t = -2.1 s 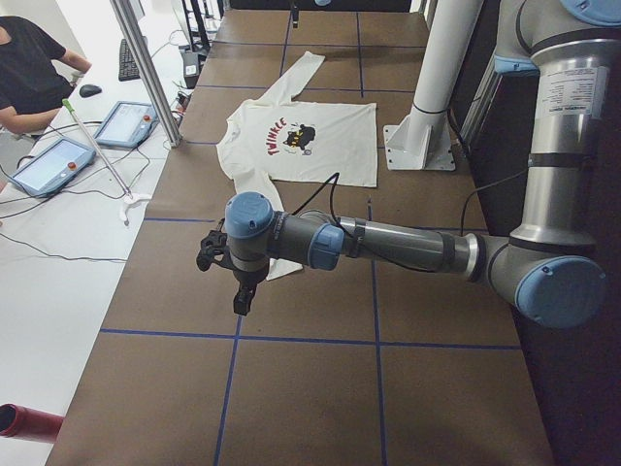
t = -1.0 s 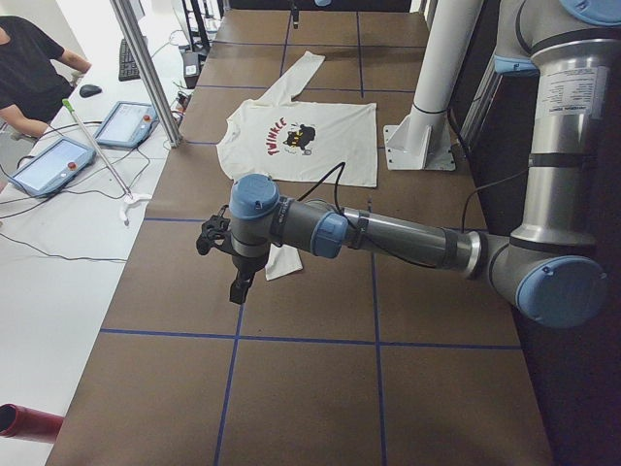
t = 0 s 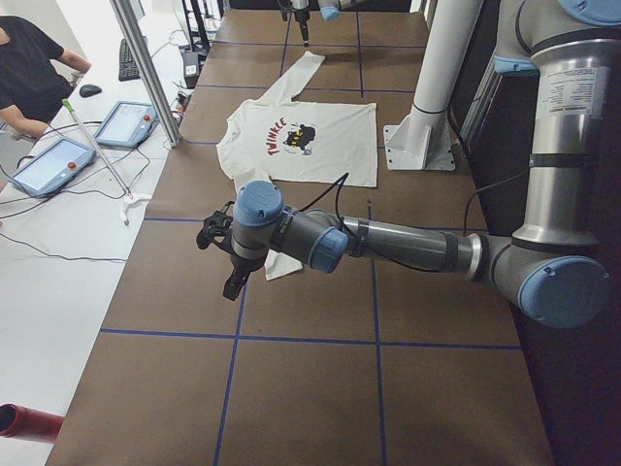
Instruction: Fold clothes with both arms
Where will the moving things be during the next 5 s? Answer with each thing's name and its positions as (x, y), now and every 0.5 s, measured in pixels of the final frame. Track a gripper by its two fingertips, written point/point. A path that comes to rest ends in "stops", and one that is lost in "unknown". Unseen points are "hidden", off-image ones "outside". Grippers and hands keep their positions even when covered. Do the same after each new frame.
robot's right gripper: (307, 47)/(305, 39) (306, 50)/(305, 43) (303, 54)/(303, 47) (306, 54)/(306, 49) (307, 54)/(307, 53) (306, 54)/(306, 54) (299, 55)/(299, 55) (289, 69)/(289, 68) (281, 101)/(281, 101) (278, 137)/(278, 137) (276, 154)/(276, 154)

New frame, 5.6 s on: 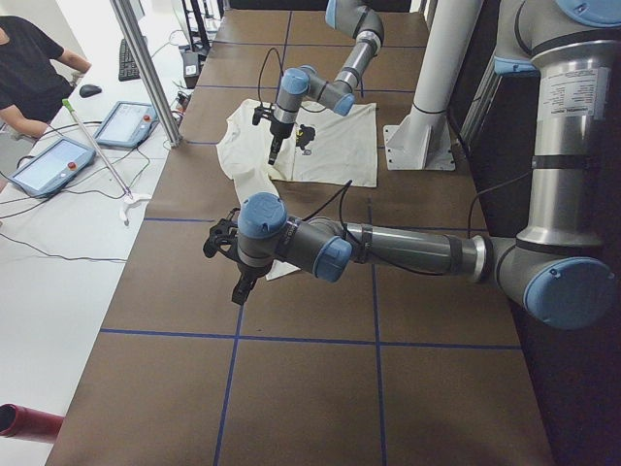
robot's left gripper: (243, 297)/(260, 267) (258, 293)/(269, 264) (268, 291)/(275, 265) (268, 287)/(275, 264) (270, 284)/(276, 264) (270, 278)/(274, 266) (269, 248)/(269, 247) (266, 168)/(267, 168) (269, 102)/(269, 102) (285, 97)/(285, 97) (297, 95)/(297, 95)
robot's right gripper: (272, 165)/(272, 164) (267, 161)/(271, 150) (271, 127)/(275, 117) (278, 104)/(281, 95) (280, 103)/(282, 93) (280, 104)/(282, 94) (281, 104)/(283, 94) (285, 82)/(286, 73) (295, 54)/(295, 44) (298, 44)/(297, 34) (297, 44)/(296, 35)

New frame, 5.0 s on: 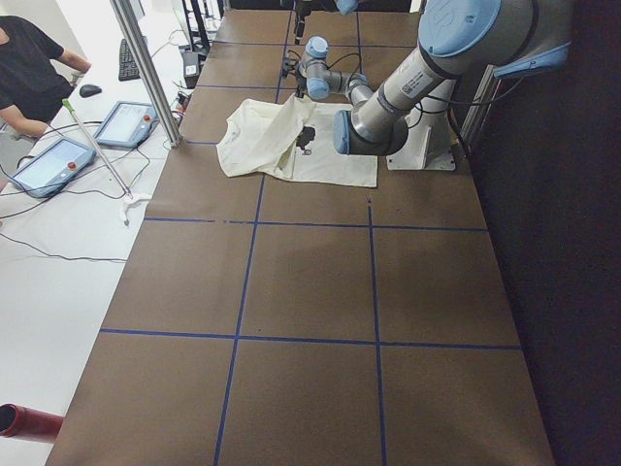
robot's left gripper: (297, 95)/(297, 95) (290, 93)/(291, 88) (275, 116)/(278, 100) (277, 136)/(279, 120) (277, 139)/(279, 123) (276, 139)/(279, 123) (275, 139)/(277, 123) (275, 139)/(277, 122) (297, 151)/(295, 134) (339, 170)/(333, 154) (355, 180)/(349, 166)
robot's right gripper: (297, 44)/(296, 35) (297, 46)/(296, 36) (312, 69)/(315, 62) (341, 97)/(347, 91) (360, 106)/(367, 100) (368, 108)/(374, 101) (371, 108)/(376, 102) (375, 106)/(375, 105) stops

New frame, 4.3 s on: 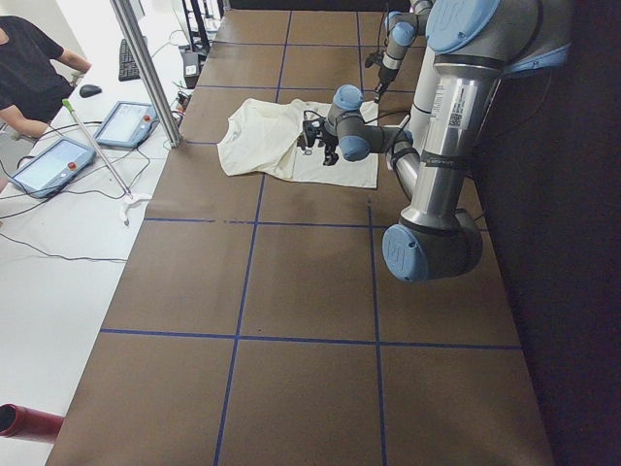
cream long-sleeve shirt: (299, 141) (299, 141) (299, 141) (299, 141) (299, 141) (299, 141) (302, 141) (306, 141) (306, 141) (295, 141) (285, 142)
robot's left gripper: (326, 164)/(321, 148) (352, 176)/(346, 162) (361, 183)/(354, 170) (372, 189)/(365, 176) (377, 191)/(371, 179) (377, 187)/(374, 183) (377, 178)/(377, 178) (389, 166)/(389, 166) (389, 159)/(388, 159) (336, 147)/(336, 147) (288, 160)/(288, 160)
robot's right gripper: (377, 102)/(377, 102) (375, 102)/(376, 102) (375, 102)/(376, 102) (375, 102)/(376, 102) (375, 102)/(376, 102) (375, 102)/(376, 102) (375, 101)/(375, 101) (375, 95)/(375, 95) (370, 93)/(370, 93) (336, 90)/(336, 90) (291, 89)/(291, 89)

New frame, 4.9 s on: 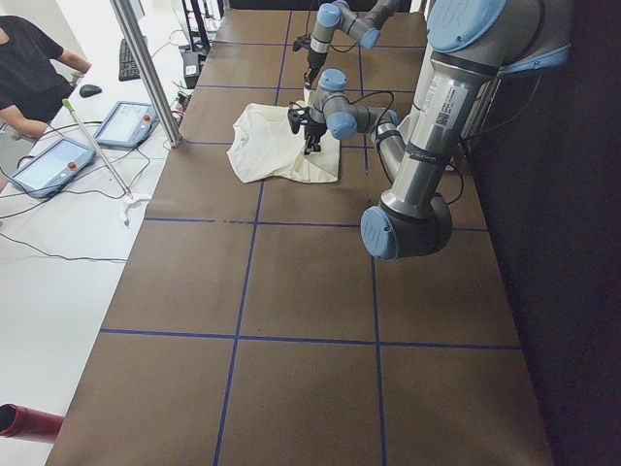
cream long-sleeve shirt: (286, 142) (280, 142) (274, 142) (273, 142) (273, 142) (273, 142) (273, 142) (273, 142) (273, 142) (274, 142) (281, 142)
robot's left gripper: (298, 157)/(298, 156) (264, 168)/(264, 168) (248, 175)/(248, 174) (245, 176)/(245, 176) (245, 178)/(244, 172) (248, 166)/(248, 159) (250, 162)/(250, 154) (248, 161)/(248, 153) (246, 161)/(246, 153) (246, 161)/(245, 153) (247, 154)/(246, 146)
robot's right gripper: (301, 89)/(301, 89) (272, 92)/(272, 92) (260, 99)/(260, 99) (259, 101)/(259, 101) (254, 102)/(257, 99) (272, 97)/(277, 93) (295, 101)/(301, 96) (303, 103)/(309, 98) (309, 105)/(313, 101) (317, 103)/(317, 102) (358, 101)/(358, 101)

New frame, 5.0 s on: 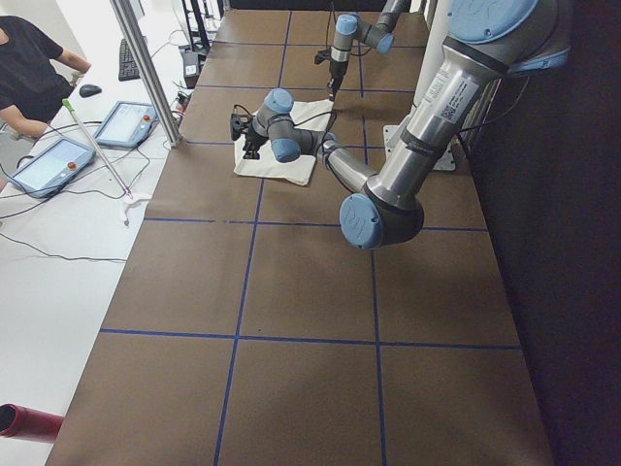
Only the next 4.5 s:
cream long-sleeve shirt: (281, 142) (297, 138) (312, 134) (328, 130) (329, 130) (329, 130) (329, 130) (318, 136) (305, 143) (292, 149)
robot's left gripper: (247, 154)/(246, 146) (258, 150)/(257, 142) (287, 154)/(284, 144) (301, 159)/(296, 147) (316, 170)/(311, 160) (320, 174)/(316, 166) (319, 174)/(318, 171) (304, 173)/(304, 173) (256, 174)/(256, 174) (226, 163)/(226, 156)
robot's right gripper: (359, 101)/(359, 101) (388, 101)/(390, 99) (362, 91)/(370, 86) (342, 82)/(351, 78) (329, 79)/(338, 75) (327, 79)/(336, 75) (327, 79)/(336, 75) (327, 79)/(336, 75) (327, 80)/(336, 76) (325, 86)/(335, 82)

